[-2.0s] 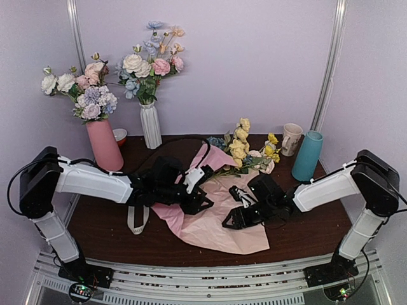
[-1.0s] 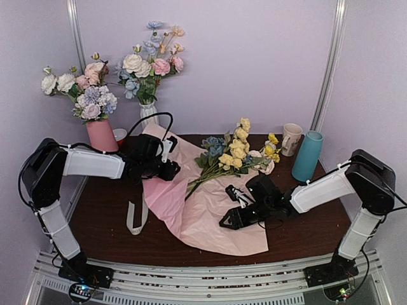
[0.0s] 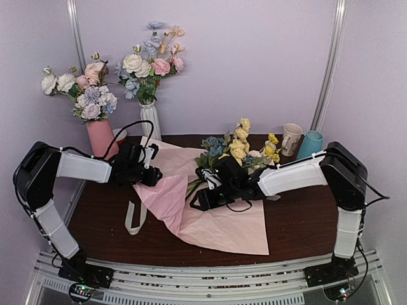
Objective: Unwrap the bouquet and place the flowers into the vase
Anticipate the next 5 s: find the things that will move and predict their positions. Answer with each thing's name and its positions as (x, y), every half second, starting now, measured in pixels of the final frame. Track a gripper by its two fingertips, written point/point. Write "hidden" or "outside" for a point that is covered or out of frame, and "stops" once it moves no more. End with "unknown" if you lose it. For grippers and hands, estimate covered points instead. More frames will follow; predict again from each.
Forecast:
pink wrapping paper: (203, 199) (202, 199) (195, 200) (191, 202) stops
pink rose stem: (240, 169) (240, 169) (240, 169) (240, 169) (240, 169) (240, 169) (240, 169) (238, 167) (236, 165) (237, 156) (248, 132)
pale yellow rose spray: (226, 156) (226, 156) (226, 156) (226, 156) (226, 156) (226, 156) (226, 156) (223, 155) (221, 153) stops
robot's left gripper: (152, 172)/(162, 176) (147, 159)/(157, 163) (133, 141)/(144, 144) (142, 150)/(153, 152) (174, 170)/(182, 175) (183, 182)/(188, 186) (182, 184)/(185, 186) (179, 184)/(184, 188) (181, 187)/(181, 188) (183, 180)/(184, 181) (189, 173)/(190, 173)
robot's right gripper: (191, 205)/(200, 203) (164, 212)/(173, 209) (150, 240)/(158, 235) (160, 239)/(168, 234) (216, 201)/(226, 197) (236, 193)/(246, 190) (236, 193)/(247, 190) (233, 194)/(244, 192) (232, 197)/(242, 195) (234, 193)/(245, 191) (236, 176)/(255, 174)

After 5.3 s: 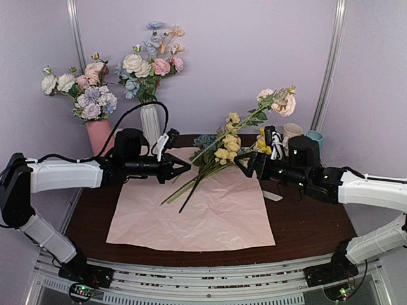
pink rose stem: (253, 119) (254, 100) (249, 97) (261, 88) (287, 71) (313, 57) (336, 51) (345, 46) (336, 65) (323, 86) (317, 95)
robot's left gripper: (190, 167)/(190, 167) (184, 157)/(184, 158) (181, 159)/(181, 159) (182, 162)/(182, 163) (179, 164)/(185, 171) (165, 167)/(180, 179) (148, 169)/(166, 182) (146, 179)/(164, 191) (149, 179)/(167, 191) (152, 182)/(169, 194) (154, 181)/(170, 192)
robot's right gripper: (235, 159)/(252, 162) (229, 110)/(238, 118) (231, 105)/(235, 109) (233, 106)/(234, 107) (242, 101)/(242, 101) (306, 76)/(306, 76) (330, 68)/(331, 68) (340, 65)/(340, 65) (334, 84)/(335, 84) (322, 106)/(322, 106) (308, 114)/(321, 116)

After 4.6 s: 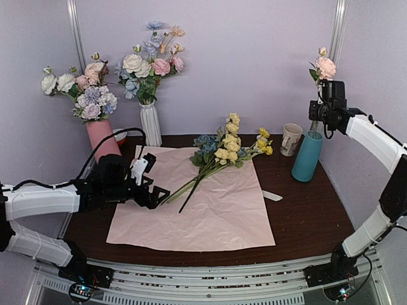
pink rose stem: (320, 90) (315, 97) stops
pale yellow rose spray: (219, 152) (219, 152) (219, 152) (219, 152) (219, 152) (219, 152) (219, 152) (219, 152) (218, 150) (218, 137) (227, 120)
robot's left gripper: (152, 182)/(169, 193) (155, 180)/(171, 191) (173, 182)/(187, 191) (185, 174)/(193, 180) (185, 182)/(189, 186) (184, 181)/(188, 183) (184, 181)/(187, 184) (185, 184)/(187, 185) (184, 185)/(185, 185) (182, 171)/(183, 171) (201, 168)/(202, 169)
robot's right gripper: (319, 109)/(320, 109) (306, 114)/(322, 116) (306, 103)/(328, 111) (282, 125)/(301, 131) (275, 136)/(292, 140) (269, 139)/(286, 143) (267, 142)/(284, 145) (266, 143)/(283, 146) (266, 144)/(282, 147) (259, 147)/(275, 148) (241, 144)/(254, 149)

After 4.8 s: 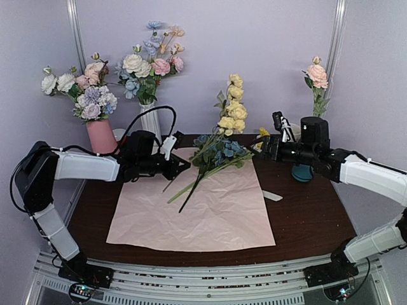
pale yellow rose spray: (222, 121) (235, 119) (249, 118) (276, 96) (324, 66) (351, 62) (348, 72) (339, 97) (334, 110) stops
robot's left gripper: (189, 165)/(190, 166) (214, 173)/(214, 174) (220, 173)/(221, 173) (215, 167)/(222, 174) (184, 160)/(204, 174) (174, 162)/(195, 175) (175, 163)/(196, 177) (178, 167)/(198, 181) (181, 169)/(200, 183) (181, 174)/(195, 183) (186, 185)/(194, 190)
robot's right gripper: (247, 146)/(261, 149) (243, 136)/(253, 143) (252, 127)/(254, 129) (265, 115)/(266, 116) (324, 77)/(326, 78) (355, 68)/(358, 68) (350, 79)/(352, 80) (335, 107)/(338, 108) (319, 114)/(340, 123) (317, 120)/(339, 131) (305, 141)/(325, 151)

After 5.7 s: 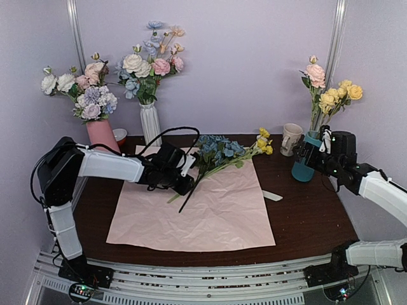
blue flower bunch: (212, 156) (212, 156) (217, 157) (207, 152) (201, 151) stops
white flower with light green stem: (229, 165) (229, 165) (232, 166) (232, 166) (231, 166) (231, 166) (231, 166) (231, 166) (231, 160) (231, 154) (232, 134)
robot's left gripper: (189, 184)/(195, 187) (191, 194)/(195, 196) (193, 193)/(195, 194) (184, 178)/(185, 179) (175, 174)/(183, 179) (178, 183)/(183, 187) (178, 188)/(183, 191) (179, 193)/(182, 195) (181, 193)/(181, 193) (182, 180)/(183, 180) (181, 165)/(181, 165)
robot's right gripper: (293, 149)/(312, 158) (291, 151)/(309, 159) (290, 152)/(309, 160) (290, 153)/(309, 160) (289, 154)/(308, 161) (288, 154)/(306, 161) (287, 154)/(305, 162) (287, 154)/(305, 162) (287, 154)/(305, 162) (286, 154)/(304, 162) (278, 152)/(295, 159)

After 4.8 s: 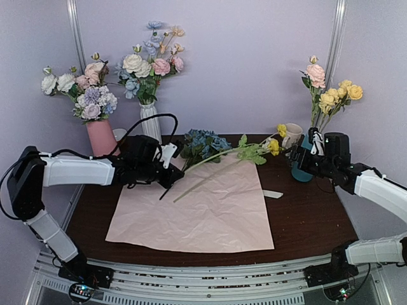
white flower with light green stem: (233, 152) (230, 110) (242, 106) (248, 100) (258, 94) (282, 81) (339, 51) (346, 51) (339, 57) (333, 68) (328, 90)
small bright yellow flower stem: (245, 159) (243, 171) (246, 174) stops
robot's left gripper: (183, 175)/(183, 175) (175, 155)/(176, 155) (175, 158)/(176, 158) (180, 160)/(180, 161) (183, 164)/(183, 165) (180, 163)/(187, 171) (174, 165)/(190, 178) (173, 168)/(189, 180) stops
robot's right gripper: (282, 153)/(300, 160) (267, 146)/(280, 155) (249, 123)/(256, 133) (235, 106)/(237, 112) (233, 105)/(233, 105) (256, 99)/(257, 99) (323, 73)/(324, 73) (334, 72)/(335, 73) (330, 66)/(331, 66) (324, 86)/(325, 86) (317, 106)/(324, 107)

